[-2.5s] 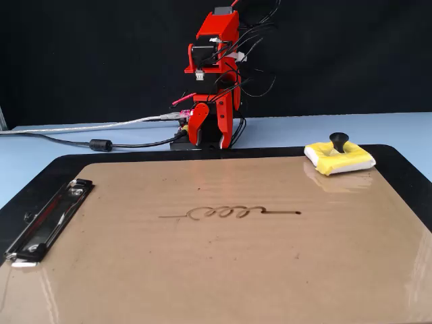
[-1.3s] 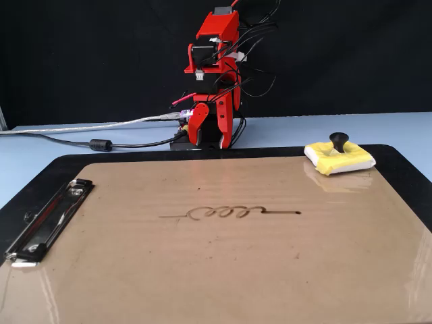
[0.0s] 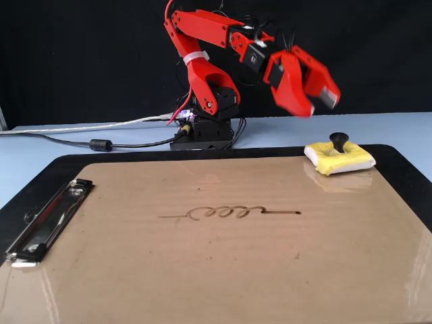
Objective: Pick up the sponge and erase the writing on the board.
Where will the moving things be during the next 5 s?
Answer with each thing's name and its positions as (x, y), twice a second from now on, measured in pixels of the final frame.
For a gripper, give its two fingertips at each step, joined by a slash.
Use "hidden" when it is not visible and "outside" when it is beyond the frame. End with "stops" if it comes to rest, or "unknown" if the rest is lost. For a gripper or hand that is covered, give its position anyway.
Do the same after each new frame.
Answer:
yellow sponge with black knob: (340, 157) (340, 157) (340, 158) (339, 158) (339, 158) (338, 159) (252, 178) (195, 211) (152, 201) (188, 199) (200, 202)
red robot gripper: (311, 117)/(334, 107) (338, 142)/(355, 128) (333, 158)/(349, 144) (342, 157)/(354, 146) (341, 158)/(351, 147) (340, 159)/(348, 148) (246, 173)/(266, 174) (184, 206)/(207, 209) (138, 196)/(159, 201) (177, 195)/(198, 198) (188, 199)/(209, 201)

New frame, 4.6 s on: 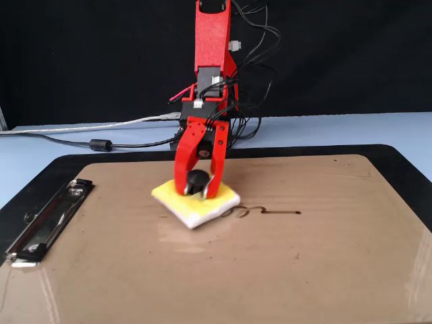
yellow sponge with black knob: (196, 199) (201, 203) (197, 202) (179, 192) (157, 214) (147, 212) (151, 211) (181, 210) (207, 203) (218, 190) (229, 186)
red robot gripper: (184, 194)/(206, 198) (189, 200)/(210, 202) (184, 200)/(205, 201) (166, 189)/(185, 193) (140, 211)/(160, 215) (128, 210)/(146, 214) (131, 212)/(147, 216) (167, 215)/(179, 217) (196, 208)/(208, 208) (209, 195)/(221, 194) (222, 192)/(234, 191)

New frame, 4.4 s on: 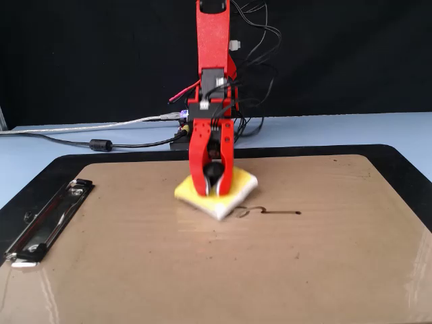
yellow sponge with black knob: (216, 190) (226, 187) (237, 184) (262, 199) (284, 203) (274, 199) (245, 195) (207, 197) (206, 197) (196, 191) (269, 179)
red robot gripper: (206, 195)/(219, 195) (219, 192)/(231, 192) (232, 190)/(244, 189) (262, 207)/(274, 204) (286, 210)/(300, 205) (274, 205)/(289, 201) (241, 201)/(254, 199) (197, 202)/(210, 203) (197, 201)/(210, 203) (185, 195)/(196, 197) (270, 183)/(281, 180)

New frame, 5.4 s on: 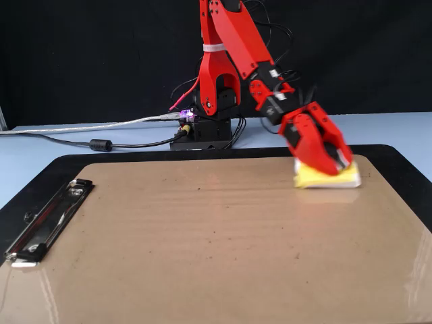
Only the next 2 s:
yellow sponge with black knob: (327, 169) (347, 162) stops
red robot gripper: (338, 174)/(348, 167) (362, 165)/(370, 158) (359, 169)/(376, 155) (283, 128)/(317, 113) (203, 144)/(231, 143)

